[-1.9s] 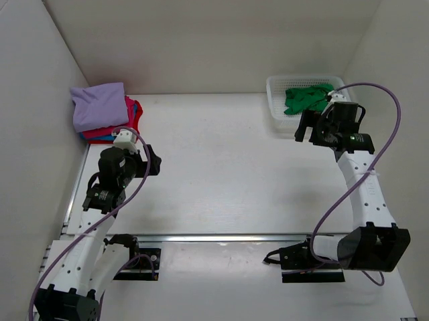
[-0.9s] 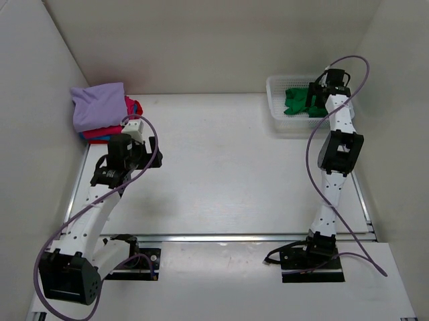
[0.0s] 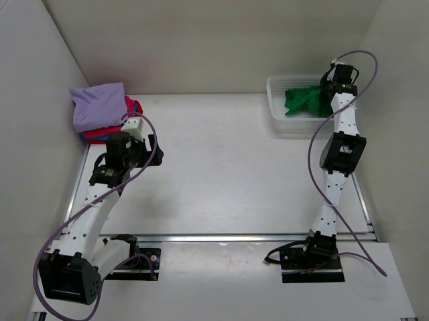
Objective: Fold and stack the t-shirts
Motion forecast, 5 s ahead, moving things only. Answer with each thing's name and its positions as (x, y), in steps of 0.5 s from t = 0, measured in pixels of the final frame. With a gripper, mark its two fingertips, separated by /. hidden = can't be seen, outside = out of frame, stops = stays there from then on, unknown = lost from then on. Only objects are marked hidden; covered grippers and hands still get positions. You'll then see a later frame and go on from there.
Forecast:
green t-shirt: (315, 100) (271, 94) (230, 150) (220, 178) (220, 177) (221, 177) (221, 177) (221, 177) (242, 142) (215, 129) (213, 133)
robot's left gripper: (142, 153)/(163, 152) (145, 159)/(165, 159) (141, 160)/(163, 160) (161, 194)/(180, 196) (162, 202)/(179, 203) (170, 200)/(177, 200) (174, 193)/(174, 193) (174, 193)/(174, 193) (125, 124)/(125, 124) (87, 102)/(87, 102) (81, 102)/(81, 102)
robot's right gripper: (320, 97)/(321, 97) (283, 30)/(284, 30) (245, 104)/(245, 104) (236, 142)/(243, 141) (249, 134)/(257, 133) (249, 140)/(259, 139) (236, 147)/(248, 143) (241, 152)/(245, 150) (288, 107)/(288, 107) (343, 107)/(343, 107) (359, 126)/(359, 126)

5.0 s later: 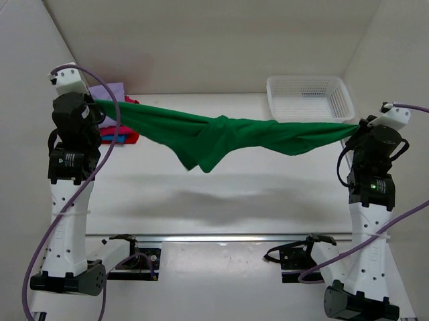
green t-shirt: (213, 133) (208, 159) (193, 157) (210, 171) (214, 175) (213, 175) (213, 175) (207, 146) (210, 127) (208, 138) (204, 137)
robot's left gripper: (81, 102)/(81, 102) (110, 125)/(110, 125) (108, 98)/(108, 98) (144, 161)/(153, 159) (165, 206)/(178, 204) (166, 207)/(178, 206) (169, 203)/(180, 202) (165, 170)/(165, 170) (121, 114)/(121, 114) (97, 76)/(97, 76) (141, 102)/(141, 102)
robot's right gripper: (361, 127)/(361, 127) (316, 147)/(316, 147) (307, 146)/(307, 146) (291, 157)/(291, 157) (282, 159)/(282, 159) (281, 158)/(281, 158) (281, 158)/(281, 158) (281, 151)/(281, 151) (310, 125)/(310, 125) (326, 86)/(326, 86) (267, 74)/(267, 74)

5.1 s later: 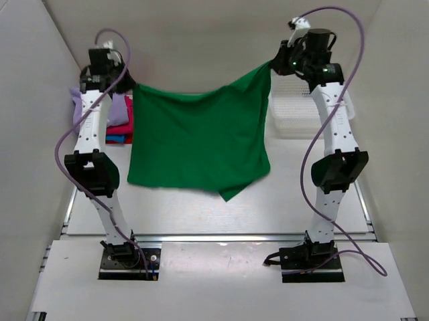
green t-shirt: (203, 136) (200, 69) (211, 151) (210, 163) (207, 159) (206, 155) (196, 125) (177, 139) (201, 147) (200, 86) (208, 148)
robot's left gripper: (135, 83)/(135, 83) (122, 86)/(122, 86) (147, 176)/(147, 176) (143, 195)/(143, 195) (133, 193)/(133, 193) (131, 186)/(131, 186) (98, 92)/(98, 92) (82, 99)/(82, 99) (118, 75)/(118, 75) (107, 83)/(107, 83) (147, 187)/(147, 187)
robot's right gripper: (271, 63)/(271, 63) (301, 48)/(301, 48) (280, 172)/(280, 172) (274, 189)/(274, 189) (276, 162)/(276, 162) (275, 157)/(275, 157) (313, 93)/(313, 93) (294, 90)/(294, 90) (271, 66)/(271, 66) (302, 43)/(302, 43) (290, 172)/(290, 172)

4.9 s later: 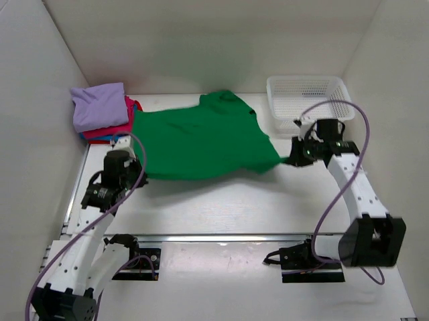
green t-shirt: (204, 139) (225, 182) (226, 183) (226, 180) stops
robot's left gripper: (145, 175)/(145, 175) (149, 210)/(149, 210) (151, 205)/(151, 205) (147, 198)/(147, 198) (146, 196)/(146, 196) (141, 194)/(152, 187) (137, 157)/(151, 151) (145, 149)/(159, 144) (149, 143)/(161, 139) (153, 144)/(153, 144) (148, 149)/(148, 149)
robot's right gripper: (287, 161)/(287, 161) (285, 188)/(285, 188) (282, 187)/(282, 187) (287, 189)/(287, 189) (291, 185)/(291, 185) (288, 179)/(289, 179) (278, 161)/(289, 160) (253, 142)/(267, 141) (245, 124)/(259, 124) (244, 124)/(257, 125) (242, 116)/(256, 117)

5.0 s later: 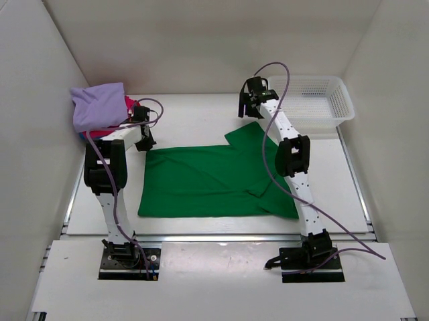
green t-shirt: (225, 179) (225, 180) (225, 181) (226, 181) (225, 187) (225, 190) (224, 191) (224, 193) (224, 194) (223, 194) (220, 190)
robot's left gripper: (148, 149)/(148, 149) (147, 150)/(147, 150) (145, 152)/(145, 152) (144, 162)/(144, 162) (143, 167)/(143, 167) (142, 173)/(142, 173) (144, 179)/(144, 179) (144, 186)/(144, 186) (132, 186)/(141, 184) (149, 176)/(158, 176) (162, 191)/(169, 191)
robot's right gripper: (242, 116)/(256, 117) (251, 124)/(253, 124) (253, 125)/(253, 125) (255, 118)/(255, 118) (269, 160)/(269, 160) (282, 163)/(282, 163) (280, 179)/(280, 179) (282, 191)/(282, 191) (282, 195)/(285, 195) (271, 181)/(278, 180) (258, 183)/(265, 183)

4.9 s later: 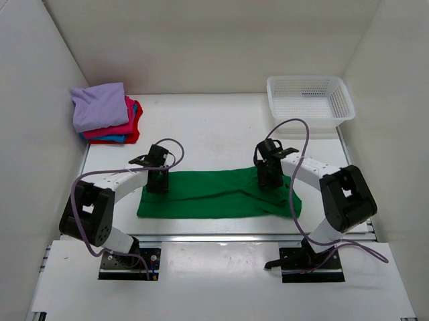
green t-shirt: (223, 194) (207, 175) (204, 175) (203, 175) (203, 175) (203, 176) (201, 175) stops
robot's left gripper: (159, 191)/(168, 191) (170, 195)/(176, 195) (178, 212)/(185, 211) (182, 148)/(187, 147) (198, 137)/(202, 136) (214, 124)/(218, 124) (200, 121)/(204, 120) (188, 112)/(191, 110) (186, 109)/(192, 107) (171, 188)/(183, 187) (172, 220)/(184, 219)
robot's right gripper: (262, 188)/(269, 188) (230, 148)/(236, 147) (212, 135)/(218, 133) (232, 122)/(232, 122) (214, 204)/(214, 204) (198, 218)/(198, 218) (215, 219)/(215, 219) (217, 219)/(217, 219) (218, 206)/(219, 205) (226, 219)/(235, 215) (225, 232)/(234, 230)

